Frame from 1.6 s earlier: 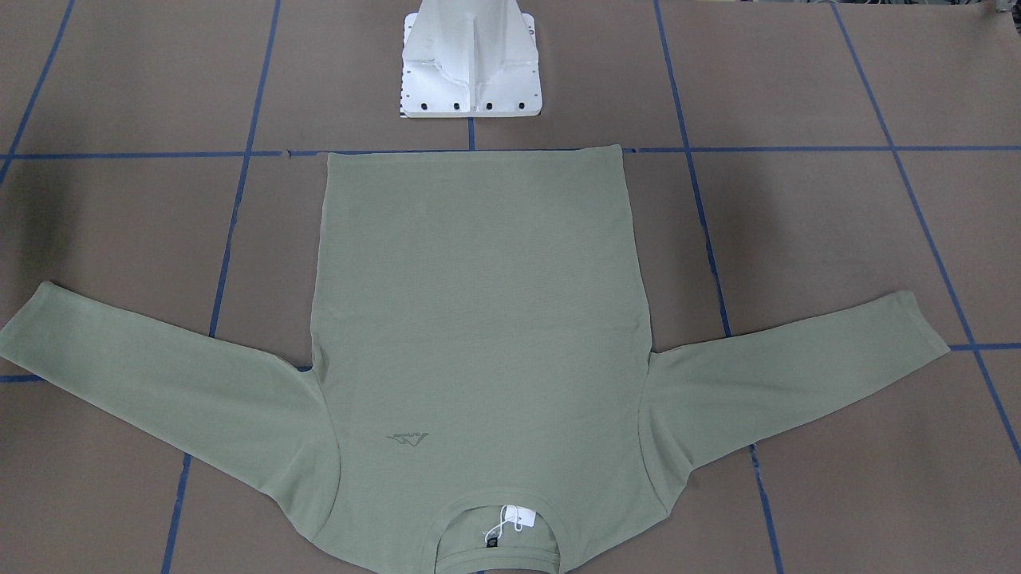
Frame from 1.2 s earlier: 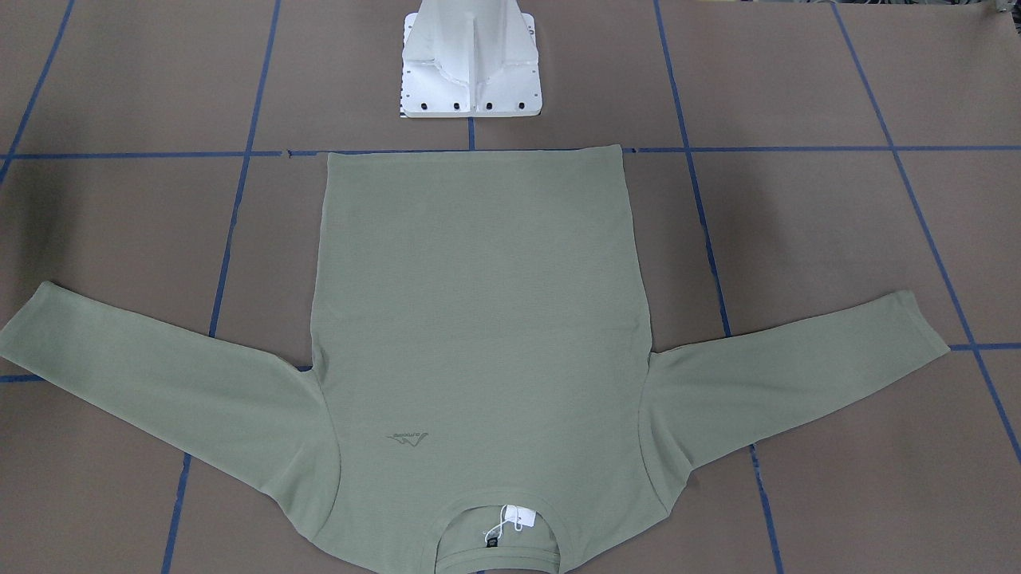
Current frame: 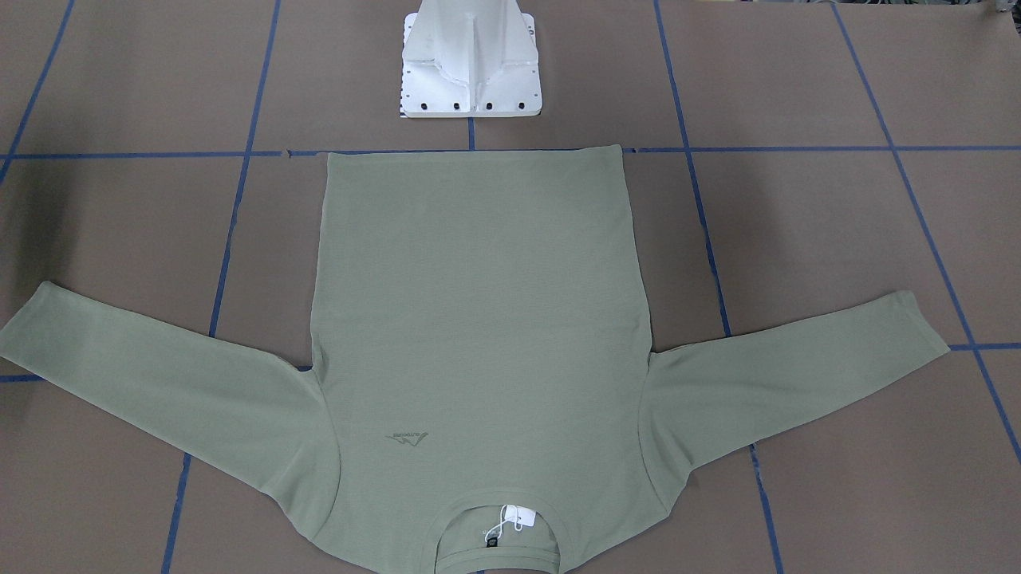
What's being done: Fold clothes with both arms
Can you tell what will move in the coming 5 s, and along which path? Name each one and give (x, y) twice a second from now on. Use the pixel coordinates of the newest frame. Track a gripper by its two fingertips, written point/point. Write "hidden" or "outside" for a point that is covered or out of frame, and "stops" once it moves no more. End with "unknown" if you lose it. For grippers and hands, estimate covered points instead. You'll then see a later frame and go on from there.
green long-sleeve shirt: (477, 364) (477, 364) (477, 364) (477, 364) (477, 364) (478, 364) (478, 364) (487, 364) (506, 363) (524, 362) (532, 360)
robot's right gripper: outside outside (6, 345)/outside (17, 343)/outside (21, 342)/outside (24, 341)/(2, 338) (22, 337)/(20, 337) (58, 332)/(56, 332) (205, 354)/(204, 354) (428, 378)/(426, 378) (594, 342)/(592, 342)

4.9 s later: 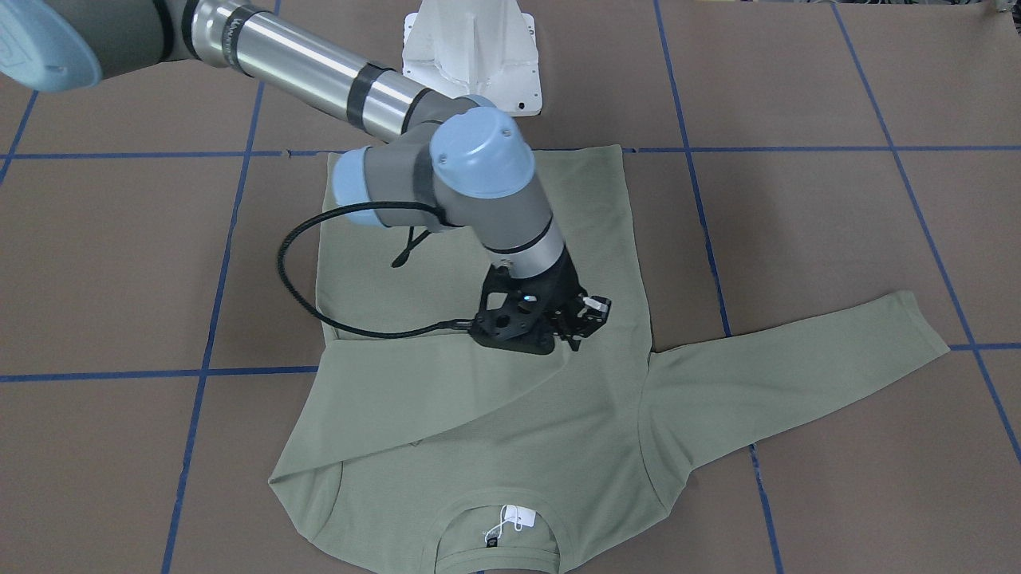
robot's left gripper: outside outside outside outside outside/(978, 247) (981, 315)/(929, 303) (973, 333)/(923, 325) (958, 341)/(912, 334) (952, 343)/(911, 337) stops
robot's right gripper: (574, 347)/(571, 346) (634, 326)/(632, 326) (649, 329)/(647, 329) (665, 331)/(640, 330) (673, 345)/(628, 343) (545, 350)/(500, 346) (480, 348)/(437, 345) (469, 349)/(427, 345) (464, 346)/(421, 342) (457, 344)/(415, 341) (454, 343)/(412, 339)

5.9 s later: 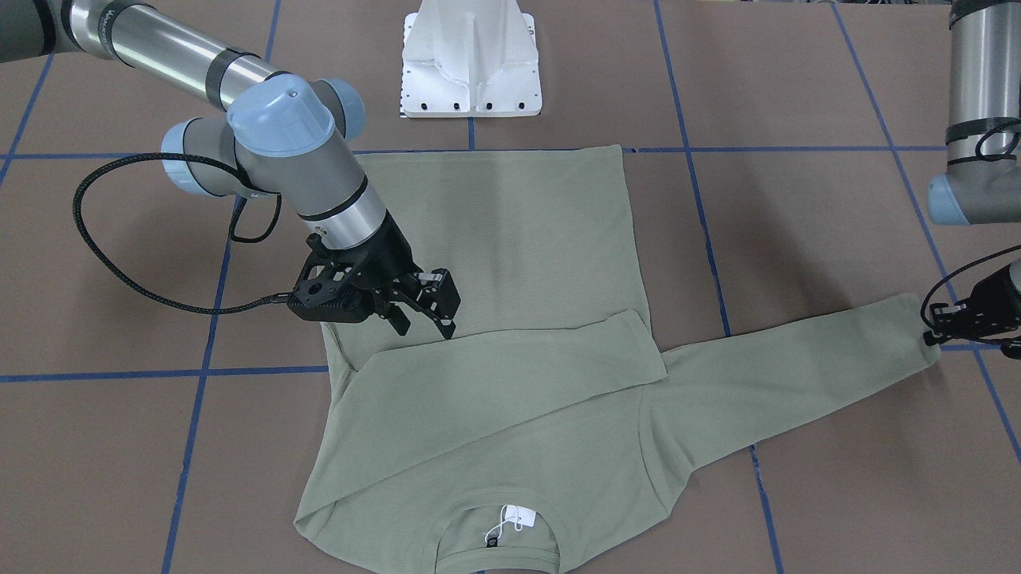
green long-sleeve shirt: (536, 359) (527, 359) (516, 359) (501, 359) (486, 359) stops
robot's left gripper: (928, 342)/(927, 342) (893, 336)/(892, 336) (782, 317)/(780, 317) (571, 321)/(569, 321) (400, 368)/(398, 368) (339, 369)/(337, 369) (338, 368)/(318, 371) (352, 312)/(316, 311) (436, 227)/(405, 221) (504, 199)/(476, 191) (526, 198)/(496, 188)
robot's right gripper: (450, 335)/(408, 332) (413, 341)/(366, 337) (265, 352)/(207, 351) (97, 344)/(35, 345) (35, 328)/outside (32, 327)/outside (33, 333)/outside (104, 314)/(47, 313) (280, 252)/(232, 248) (361, 186)/(319, 181) (359, 171)/(323, 162)

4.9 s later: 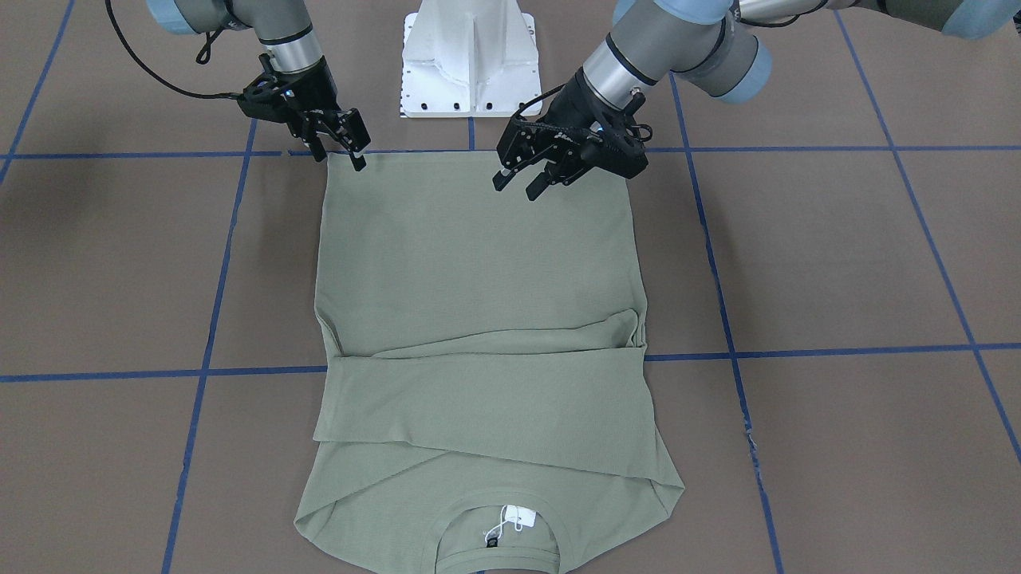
robot's left gripper: (525, 198)/(496, 189) (529, 198)/(496, 188) (533, 200)/(500, 190) (534, 200)/(500, 190) (533, 199)/(500, 188) (544, 202)/(511, 193) (580, 192)/(547, 191) (621, 168)/(591, 173) (629, 154)/(601, 162) (625, 145)/(600, 153) (618, 147)/(605, 151)
robot's right gripper: (361, 171)/(324, 162) (351, 169)/(317, 158) (352, 166)/(320, 156) (349, 167)/(325, 160) (338, 163)/(338, 163) (334, 152)/(333, 152) (325, 147)/(325, 147) stops

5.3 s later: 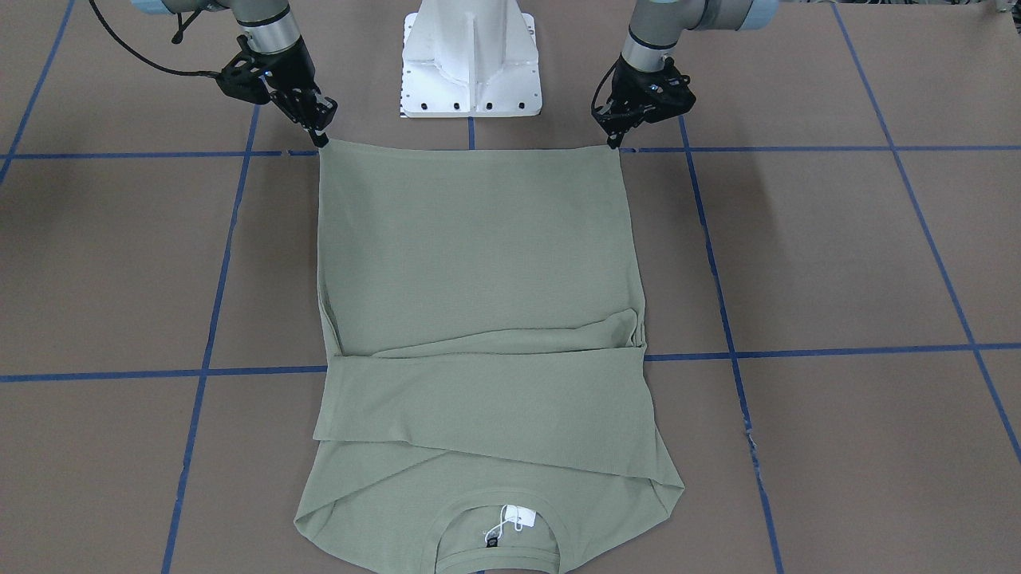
green long-sleeve shirt: (485, 357) (478, 342) (471, 327) (467, 321) (468, 338) (470, 362) (471, 384) (472, 396) stops
robot's left gripper: (611, 148)/(611, 148) (603, 128)/(603, 128) (591, 95)/(591, 95) (584, 82)/(584, 82) (600, 148)/(600, 148) (627, 235)/(626, 235) (649, 323)/(648, 323) (663, 385)/(663, 385) (668, 404)/(667, 404) (671, 413)/(670, 413) (668, 423)/(668, 424)
robot's right gripper: (324, 147)/(323, 147) (328, 136)/(328, 135) (315, 105)/(315, 105) (305, 116)/(305, 116) (304, 178)/(303, 178) (286, 269)/(286, 269) (269, 349)/(268, 348) (263, 421)/(262, 421) (266, 449)/(266, 448) stops

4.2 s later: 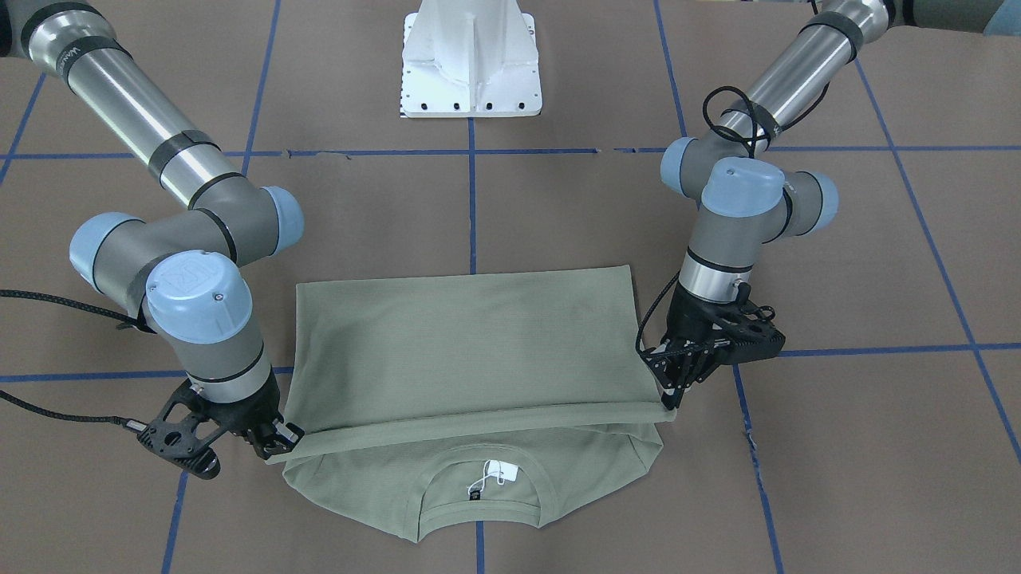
green long-sleeve shirt: (472, 400) (472, 401) (472, 401) (472, 402) (472, 402) (472, 402) (472, 402) (472, 402) (472, 402) (457, 382) (440, 360)
robot's left gripper: (669, 407)/(668, 407) (670, 419)/(670, 419) (668, 424)/(668, 424) (673, 429)/(668, 430) (691, 434)/(673, 437) (693, 433)/(673, 435) (693, 432)/(672, 435) (694, 432)/(673, 435) (694, 432)/(673, 435) (682, 424)/(660, 426) (670, 351)/(649, 350)
robot's right gripper: (268, 452)/(267, 452) (269, 454)/(268, 454) (268, 454)/(267, 453) (273, 456)/(268, 453) (291, 433)/(264, 422) (288, 335)/(258, 320) (306, 299)/(281, 280) (315, 295)/(291, 278) (312, 293)/(299, 284) (297, 278)/(296, 277) (293, 236)/(292, 235)

